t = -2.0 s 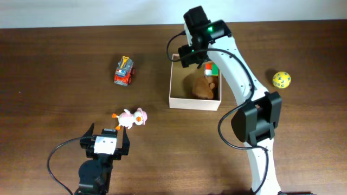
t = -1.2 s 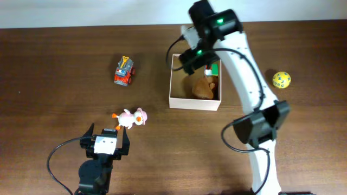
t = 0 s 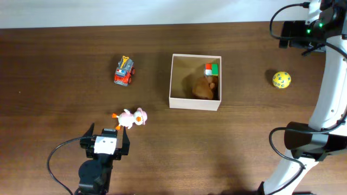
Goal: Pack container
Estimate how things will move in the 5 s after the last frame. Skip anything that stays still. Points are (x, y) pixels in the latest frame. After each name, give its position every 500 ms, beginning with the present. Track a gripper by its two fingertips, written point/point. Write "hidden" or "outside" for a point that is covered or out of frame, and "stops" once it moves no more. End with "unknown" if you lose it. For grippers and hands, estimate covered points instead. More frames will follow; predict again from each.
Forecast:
pink and white toy duck: (131, 118) (131, 118) (131, 118) (131, 118) (131, 118) (131, 118) (131, 118) (131, 118) (131, 116) (131, 115) (130, 98)
robot's left gripper: (92, 125)/(121, 127) (92, 125)/(121, 127) (92, 125)/(121, 127) (80, 112)/(114, 114) (98, 73)/(128, 85) (115, 83)/(139, 95) (117, 100)/(132, 117) (123, 111)/(132, 123) (127, 114)/(129, 117) (128, 112)/(129, 113) (128, 95)/(128, 96)

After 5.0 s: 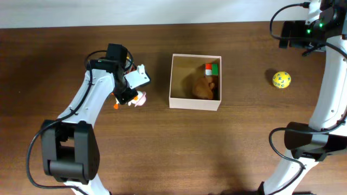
red and grey toy truck: (124, 71) (124, 71) (124, 71) (124, 71) (125, 71) (125, 71) (125, 71) (125, 68) (122, 53) (128, 39) (165, 50)
pink and white toy duck: (130, 98) (131, 108) (131, 116) stops
robot's left gripper: (128, 95)/(128, 96) (129, 105)/(130, 106) (128, 103)/(139, 118) (110, 37)/(130, 51) (101, 57)/(121, 63) (110, 61)/(129, 66) (113, 63)/(131, 68) (119, 70)/(132, 73) (118, 62)/(130, 66) (124, 37)/(138, 41) (163, 51)/(177, 56)

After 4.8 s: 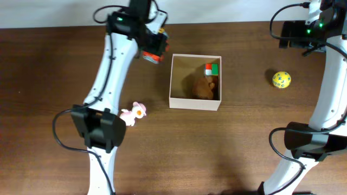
red and grey toy truck: (156, 46) (178, 56) (187, 62) (186, 68) (185, 70) (185, 69) (185, 68) (184, 71) stops
robot's left gripper: (150, 44)/(164, 49) (178, 56)/(191, 61) (180, 59)/(195, 62) (181, 66)/(195, 68) (178, 70)/(192, 72) (177, 65)/(191, 68) (178, 65)/(191, 68) (178, 68)/(192, 71) (178, 63)/(193, 66) (184, 61)/(193, 63) (195, 68)/(198, 69)

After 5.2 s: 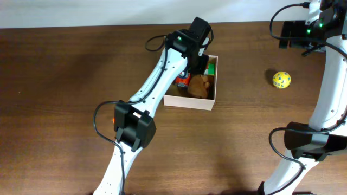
red and grey toy truck: (184, 73) (183, 73) (182, 73) (177, 72) (178, 72) (177, 71) stops
robot's left gripper: (196, 69)/(197, 69) (195, 75)/(197, 75) (190, 73)/(191, 73) (185, 72)/(186, 73) (189, 70)/(192, 71) (187, 67)/(190, 68) (181, 66)/(185, 67) (179, 52)/(190, 56) (120, 48)/(136, 54) (117, 62)/(130, 66) (111, 61)/(127, 66)

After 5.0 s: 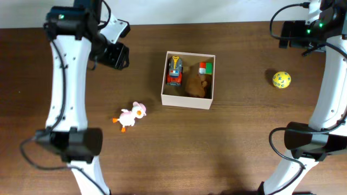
pink and white toy duck: (131, 115) (131, 115) (131, 115) (131, 115) (131, 115) (131, 115) (131, 115) (130, 107) (136, 71) (166, 69) (179, 70)
robot's left gripper: (111, 61)/(127, 66) (119, 82)/(131, 88) (122, 94)/(134, 100) (128, 104)/(139, 113) (128, 109)/(139, 118) (128, 107)/(139, 117) (131, 111)/(136, 115) (132, 105)/(134, 108) (132, 62)/(133, 63) (171, 62)/(171, 63) (181, 61)/(181, 62)

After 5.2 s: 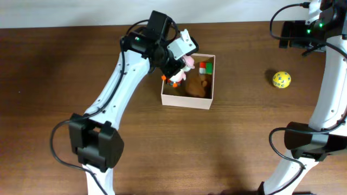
red and grey toy truck: (175, 71) (175, 71) (175, 71) (175, 71) (175, 71) (175, 71) (175, 71) (177, 72) (183, 73) (188, 75) (188, 75)
pink and white toy duck: (179, 70) (178, 77) (177, 85) (174, 88) (171, 88) (171, 88) (171, 88) (175, 89) (182, 92) (186, 94) (186, 94)
open white cardboard box: (188, 80) (188, 80) (188, 80) (188, 80) (188, 80) (188, 80) (188, 80) (191, 81) (198, 83) (203, 84) (203, 84)
brown plush animal: (196, 86) (196, 86) (196, 86) (196, 86) (196, 86) (196, 86) (196, 86) (200, 87) (207, 89) (211, 90) (211, 90)
small multicoloured puzzle cube: (205, 68) (205, 68) (205, 68) (205, 68) (205, 68) (205, 68) (205, 68) (208, 69) (214, 71) (218, 72) (218, 72)
robot's left gripper: (181, 66)/(181, 66) (180, 74)/(180, 75) (177, 76)/(182, 83) (172, 49)/(179, 57) (140, 34)/(151, 38) (144, 43)/(156, 46) (148, 54)/(160, 57) (152, 65)/(164, 68) (164, 74)/(175, 78) (148, 70)/(162, 73) (112, 61)/(135, 60)

